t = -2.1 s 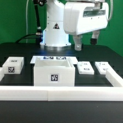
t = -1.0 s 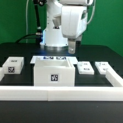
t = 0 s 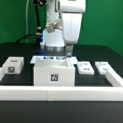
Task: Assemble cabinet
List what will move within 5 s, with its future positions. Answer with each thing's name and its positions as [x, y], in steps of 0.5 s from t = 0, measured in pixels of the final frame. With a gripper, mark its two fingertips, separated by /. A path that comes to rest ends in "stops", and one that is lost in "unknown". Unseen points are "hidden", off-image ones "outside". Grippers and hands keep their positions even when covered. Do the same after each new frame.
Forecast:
white cabinet body: [54, 73] [54, 73] [54, 73] [54, 73] [53, 72] [52, 71] [54, 72] [65, 77] [83, 78] [90, 79] [94, 79]
gripper: [68, 57]/[66, 52] [64, 58]/[63, 52] [62, 62]/[61, 56] [62, 70]/[62, 62] [62, 68]/[62, 64] [62, 66]/[62, 66] [62, 66]/[62, 66] [72, 71]/[72, 70] [90, 73]/[90, 72] [100, 73]/[100, 73] [100, 74]/[99, 73]

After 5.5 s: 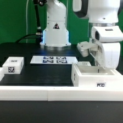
white cabinet door: [104, 68] [104, 68] [104, 68] [104, 68] [104, 68] [104, 68] [104, 68] [104, 68] [104, 67] [104, 66] [99, 60]
gripper: [101, 74]/[100, 73] [103, 77]/[97, 70] [103, 77]/[96, 69] [103, 60]/[98, 54] [102, 59]/[99, 53] [106, 61]/[102, 56] [106, 68]/[103, 62] [105, 68]/[103, 64] [104, 66]/[104, 65] [104, 66]/[104, 65] [100, 57]/[100, 56]

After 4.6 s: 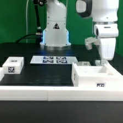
white cabinet door: [104, 66] [98, 59] [97, 59] [97, 60] [96, 60] [97, 61] [98, 62] [99, 64] [101, 66] [103, 68] [104, 70]
gripper: [104, 64]/[103, 64] [98, 57]/[97, 56] [94, 57]/[93, 56] [96, 57]/[95, 57] [96, 58]/[95, 57] [96, 59]/[96, 58] [96, 60]/[96, 59] [98, 61]/[97, 61] [98, 61]/[97, 61] [100, 65]/[100, 64] [102, 68]/[101, 67]

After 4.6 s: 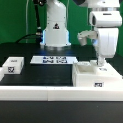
white cabinet door: [85, 68] [85, 68] [85, 68] [85, 68] [85, 68] [85, 68] [85, 68] [85, 68] [85, 68] [85, 67] [84, 62]
gripper: [101, 65]/[100, 65] [102, 68]/[101, 67] [102, 70]/[100, 65] [102, 69]/[98, 61] [93, 55]/[92, 49] [92, 55]/[91, 49] [88, 57]/[87, 52] [87, 65]/[86, 58] [85, 67]/[85, 63] [85, 65]/[85, 64] [85, 62]/[85, 62]

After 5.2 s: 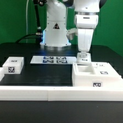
gripper: [84, 57]/[84, 56] [82, 55]/[82, 55] [83, 54]/[83, 54] [83, 55]/[83, 54] [84, 56]/[84, 55] [84, 56]/[84, 55] [83, 56]/[84, 55] [84, 56]/[84, 55] [82, 56]/[83, 56] stops

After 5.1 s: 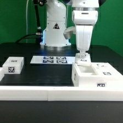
white cabinet door: [83, 60] [83, 61] [84, 63] [85, 65] [86, 68] [87, 69] [88, 71] stops
gripper: [83, 57]/[83, 57] [82, 58]/[82, 58] [82, 58]/[82, 58] [84, 63]/[83, 63] [84, 64]/[83, 63] [86, 67]/[85, 66] [86, 68]/[86, 67] [88, 71]/[84, 65] [88, 72]/[84, 64] [85, 59]/[91, 55] [83, 59]/[93, 55]

